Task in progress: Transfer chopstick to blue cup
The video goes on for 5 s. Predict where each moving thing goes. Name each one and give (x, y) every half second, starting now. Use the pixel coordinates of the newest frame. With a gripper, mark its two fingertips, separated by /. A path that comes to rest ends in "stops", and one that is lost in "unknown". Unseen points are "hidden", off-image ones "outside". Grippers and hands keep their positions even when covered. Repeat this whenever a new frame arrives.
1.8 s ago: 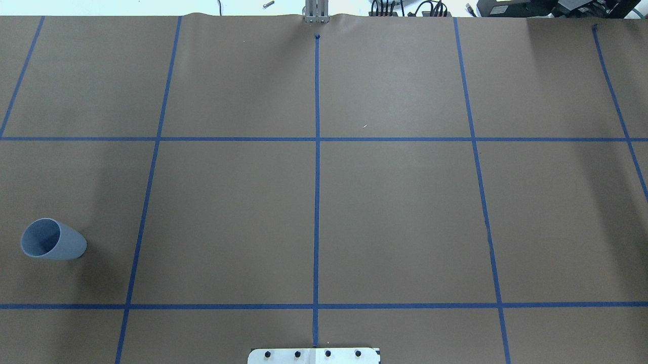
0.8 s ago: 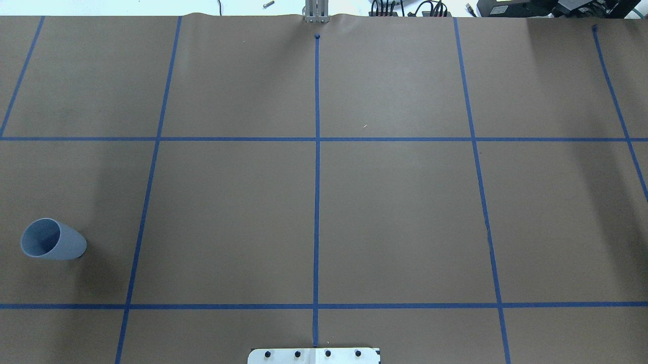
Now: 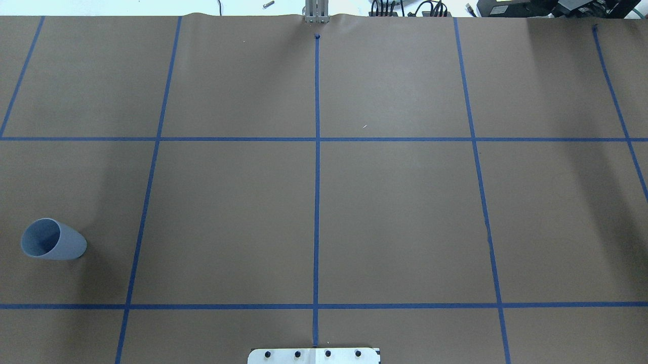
blue cup: (53, 240) (53, 240) (53, 240) (53, 240) (53, 240) (53, 240) (53, 240) (55, 238) (64, 232) (108, 201) (181, 161)
robot's left gripper: outside outside outside outside outside/(35, 205) (6, 226)/(43, 220) (5, 236)/(42, 231) (20, 239)/(42, 237) (41, 233)/(43, 232) (78, 212)/(80, 211) (160, 146)/(162, 145)

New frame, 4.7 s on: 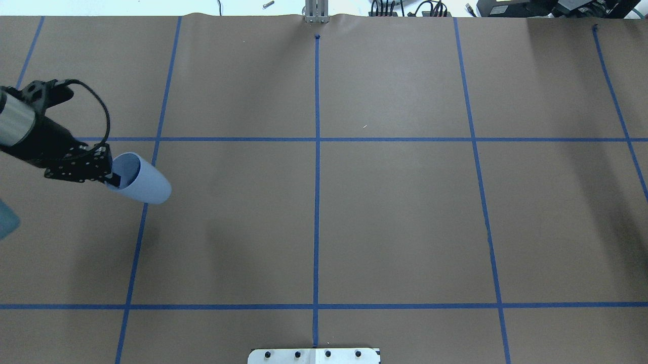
blue cup: (139, 178) (223, 145) (290, 125) (308, 140) (313, 149) stops
robot's left gripper: (117, 182)/(118, 181) (206, 130)/(208, 130) (273, 129)/(275, 129) (289, 144)/(291, 143) (295, 151)/(297, 150) (293, 158)/(305, 154) (279, 148)/(312, 137) (244, 141)/(284, 129) (237, 141)/(277, 129) stops

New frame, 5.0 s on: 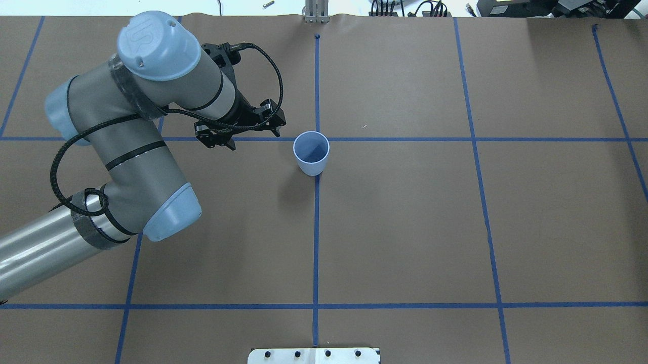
robot's left gripper: (235, 144)/(275, 132) (236, 144)/(277, 132) (237, 144)/(277, 132) (237, 143)/(278, 132) (235, 144)/(275, 133) (233, 145)/(274, 133) (234, 145)/(275, 133) (232, 145)/(273, 133) (230, 145)/(271, 133) (226, 146)/(266, 135) (192, 137)/(233, 129)

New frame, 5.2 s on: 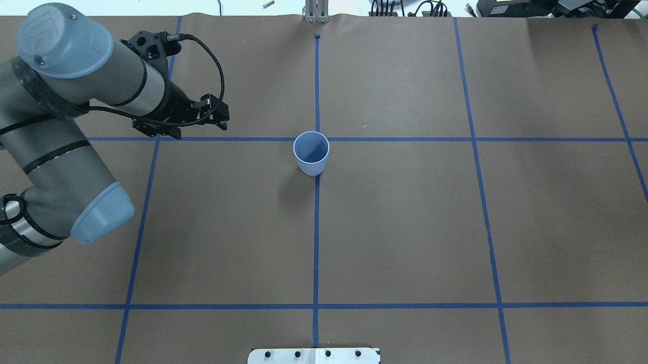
pink chopstick: hidden (520, 10) (424, 38) (341, 82) (314, 143) (308, 161) (306, 163) (305, 162) stops
robot's left gripper: (181, 132)/(222, 124) (130, 115)/(172, 110) (57, 105)/(100, 104) (25, 101)/(69, 102) (22, 103)/(66, 104) (20, 104)/(64, 105) (19, 104)/(62, 105) (18, 104)/(61, 105) (19, 103)/(61, 105) (15, 99)/(57, 101) (8, 97)/(50, 99)
robot's right gripper: outside (566, 46)/(569, 45) (425, 77)/(429, 78) (332, 123)/(336, 125) (310, 166)/(314, 167) (298, 181)/(301, 182) (297, 183)/(301, 185) (298, 181)/(301, 183) (282, 171)/(310, 181) (300, 117)/(344, 136) (428, 79)/(469, 86)

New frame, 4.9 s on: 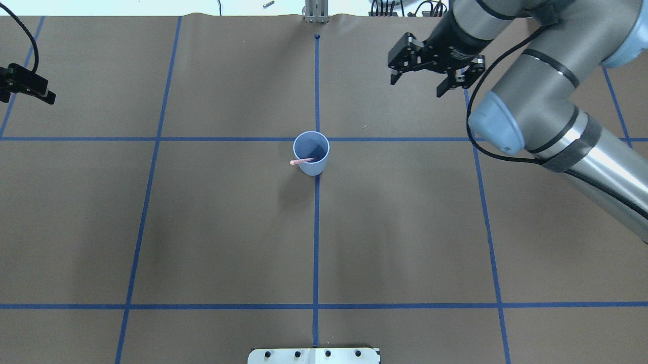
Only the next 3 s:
robot's left gripper: (9, 97)/(51, 99) outside/(32, 102) outside outside outside outside outside
robot's right gripper: (395, 82)/(437, 93) (532, 80)/(572, 83) outside outside outside outside outside

